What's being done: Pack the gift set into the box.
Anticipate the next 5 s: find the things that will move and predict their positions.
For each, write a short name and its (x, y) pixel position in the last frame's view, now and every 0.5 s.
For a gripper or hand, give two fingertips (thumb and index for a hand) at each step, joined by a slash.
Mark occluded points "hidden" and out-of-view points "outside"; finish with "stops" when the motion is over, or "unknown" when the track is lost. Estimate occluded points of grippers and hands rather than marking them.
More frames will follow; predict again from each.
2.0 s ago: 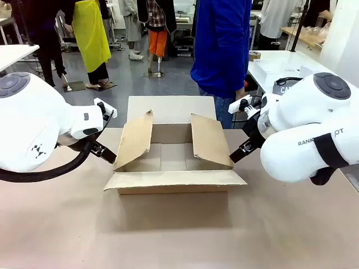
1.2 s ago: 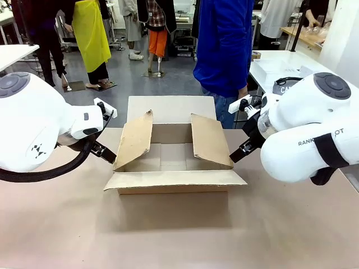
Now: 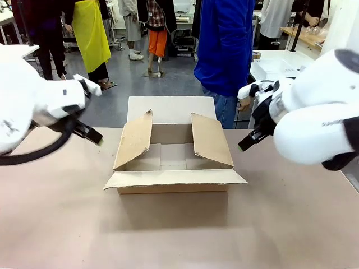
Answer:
gray CAMPUS pencil case: hidden (293, 87) (293, 87) (293, 87) (298, 75) hidden hidden hidden hidden hidden hidden
hand on the left: (248, 105)/(243, 110) (249, 105)/(244, 110) (254, 102)/(251, 107) (278, 92)/(283, 91) (293, 76)/(301, 73) (288, 65)/(294, 63) (277, 72)/(282, 71) (276, 74)/(282, 74) outside outside outside
robot's left gripper: (98, 142)/(77, 131) (47, 118)/(37, 122) outside outside outside (55, 117)/(39, 129) (114, 144)/(94, 146) (115, 142)/(95, 145) (153, 144)/(124, 146) (159, 140)/(128, 141) (158, 139)/(129, 141)
robot's right gripper: (262, 135)/(242, 147) (315, 120)/(297, 114) outside outside outside (273, 128)/(257, 121) (232, 129)/(217, 133) stops

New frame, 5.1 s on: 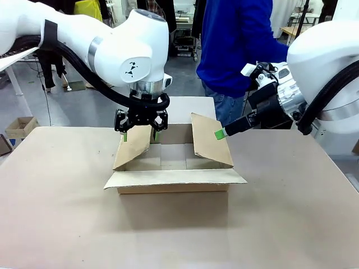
robot's left gripper: (156, 139)/(127, 140) (142, 129)/(113, 128) (125, 126)/(95, 126) (101, 133)/(73, 139) (96, 146)/(74, 156) (96, 142)/(71, 151) stops
robot's right gripper: (232, 131)/(217, 136) (232, 131)/(217, 136) (232, 131)/(217, 136) (232, 131)/(217, 136) (232, 131)/(217, 136) (220, 133)/(202, 139) (219, 121)/(193, 132) (208, 128)/(182, 139) (214, 130)/(190, 142) (230, 113)/(205, 125) (258, 119)/(229, 124)

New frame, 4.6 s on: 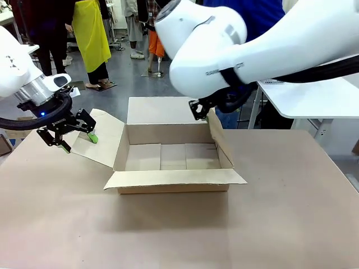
gray CAMPUS pencil case: hidden hidden hidden hidden hidden hidden hidden (254, 66) (243, 75) (218, 87) (192, 98)
white plastic basket: (277, 72) hidden hidden hidden hidden hidden hidden (252, 71) (241, 82) (215, 95) (189, 108)
hand on the left: outside outside outside outside outside (264, 40)/(269, 46) (255, 50)/(261, 56) (241, 63)/(248, 72) (223, 69)/(230, 80) (190, 77)/(194, 87) (157, 85)/(157, 95)
hand on the right: outside outside outside outside outside outside outside (258, 58)/(267, 63) (255, 67)/(263, 74) (240, 77)/(247, 88) (225, 88)/(232, 103)
robot's right gripper: (237, 111)/(211, 122) (264, 121)/(234, 125) (275, 137)/(246, 136) (273, 132)/(243, 132) stops

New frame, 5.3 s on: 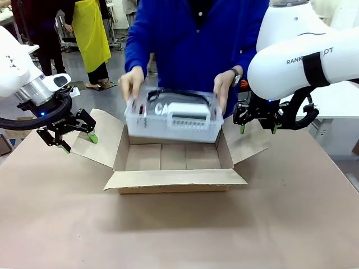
brown cardboard box: (174, 155) (174, 155) (174, 155) (174, 155) (174, 155) (174, 155) (174, 155) (174, 155) (174, 156) (175, 159) (178, 162)
gray CAMPUS pencil case: (177, 105) (174, 135) (173, 147) (173, 147) (173, 147) (173, 147) (173, 147) (173, 147) (173, 147) (173, 147) hidden
white plastic basket: (174, 115) (171, 141) (170, 152) (170, 152) (170, 152) (170, 152) (170, 152) (170, 152) (170, 152) (170, 152) hidden
white digital clock: (188, 116) (186, 146) (185, 159) (185, 159) (185, 159) (185, 159) (185, 159) (185, 159) (185, 159) (185, 159) hidden
white marker with black cap: (145, 116) (144, 146) (143, 158) (143, 158) (143, 158) (143, 158) (143, 158) (143, 158) hidden hidden hidden
black and pink pen: (140, 115) (137, 145) (136, 157) (136, 157) (136, 157) (136, 157) (136, 157) (136, 157) hidden hidden hidden
hand on the left: (137, 90)/(135, 99) (142, 121)/(129, 131) (142, 117)/(131, 127) outside outside outside outside (129, 118)/(137, 134) (112, 137)/(126, 159) (103, 159)/(118, 183) (147, 149)/(138, 171)
hand on the right: (216, 94)/(222, 112) (212, 123)/(220, 140) (214, 121)/(219, 133) (216, 118)/(219, 127) (217, 121)/(219, 129) (216, 116)/(216, 128) (215, 108)/(211, 125) (216, 106)/(208, 124) (214, 117)/(216, 132) (207, 128)/(224, 135) (204, 134)/(217, 137)
robot's left gripper: (95, 142)/(71, 151) (95, 142)/(71, 151) (95, 142)/(71, 151) (50, 88)/(35, 115) outside outside stops
robot's right gripper: (273, 132)/(244, 132) (273, 132)/(244, 132) (273, 133)/(244, 132) (296, 109)/(269, 96) (338, 119)/(330, 88) (324, 110)/(312, 81) (328, 111)/(316, 82) stops

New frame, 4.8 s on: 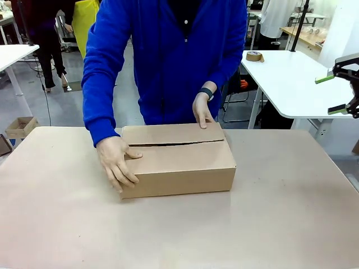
hand on the left: (142, 155)/(139, 182) (154, 139)/(137, 156) (161, 130)/(136, 141) stops
hand on the right: (204, 127)/(215, 126) (204, 145)/(220, 153) (202, 150)/(220, 165) (198, 133)/(213, 147) (198, 129)/(212, 143) stops
robot's left gripper: outside outside outside outside (11, 66)/(20, 103) (82, 111)/(95, 133) (86, 111)/(98, 131) (139, 117)/(142, 113) (144, 128)/(146, 117) (155, 169)/(160, 145) (152, 171)/(155, 150)
robot's right gripper: (328, 111)/(316, 82) (328, 111)/(316, 83) (328, 111)/(316, 83) (328, 111)/(316, 83) (292, 116)/(277, 94) (224, 126)/(214, 123) (223, 126)/(214, 123) (196, 123)/(197, 134) (195, 125)/(196, 138) (191, 133)/(193, 152) (193, 150)/(196, 169)

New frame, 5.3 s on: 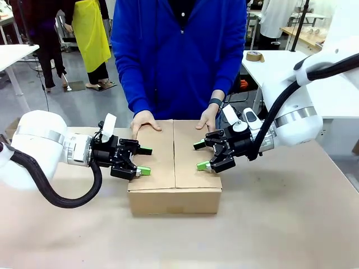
brown tape roll: (254, 56) (254, 56) (254, 56) (254, 56) (254, 56) (235, 64) (211, 75) (191, 84) (185, 89) (179, 94) (176, 97)
hand on the left: (161, 130)/(136, 142) (160, 129)/(136, 141) (163, 120)/(153, 123) outside (195, 113)/(202, 117) (187, 101)/(193, 105) (177, 87)/(181, 91) (170, 86)/(172, 89) (175, 132)/(175, 137) (180, 179)/(179, 185) (183, 207)/(181, 214)
hand on the right: (197, 128)/(211, 140) (197, 128)/(211, 140) (197, 120)/(205, 124) (229, 101)/(234, 105) (242, 64)/(251, 62) (228, 60)/(237, 62) (208, 65)/(215, 73) (190, 69)/(197, 83) (184, 78)/(190, 91) (178, 86)/(184, 100) (174, 91)/(180, 105)

